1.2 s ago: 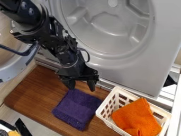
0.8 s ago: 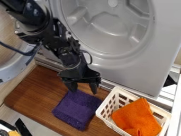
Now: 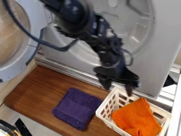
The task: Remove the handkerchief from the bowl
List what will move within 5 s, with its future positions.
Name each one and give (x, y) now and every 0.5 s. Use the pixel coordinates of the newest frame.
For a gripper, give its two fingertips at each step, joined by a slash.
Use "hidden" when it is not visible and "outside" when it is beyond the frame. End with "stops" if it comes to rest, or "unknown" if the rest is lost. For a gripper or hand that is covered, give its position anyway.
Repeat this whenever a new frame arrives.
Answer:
orange cloth: (137, 119) (137, 119) (137, 119) (138, 121) (140, 123) (140, 123) (144, 116) (129, 99) (114, 82) (105, 61) (102, 50)
black robot gripper: (107, 90)/(130, 96) (129, 97)/(151, 107) (126, 109)/(147, 120) (130, 115)/(144, 124) (135, 119)/(142, 124) (136, 118)/(141, 122) (138, 108)/(144, 112) (123, 91)/(129, 94) (107, 74)/(113, 76) (98, 54)/(104, 55) (97, 45)/(102, 46)

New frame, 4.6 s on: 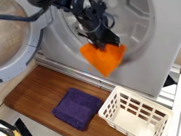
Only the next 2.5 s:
orange cloth: (104, 56) (102, 49) (100, 41) (100, 39) (100, 40) (100, 38)
black robot gripper: (98, 49)/(102, 51) (96, 44)/(102, 45) (95, 38)/(101, 40) (94, 37)/(104, 39) (94, 39)/(111, 42) (93, 32)/(112, 36)

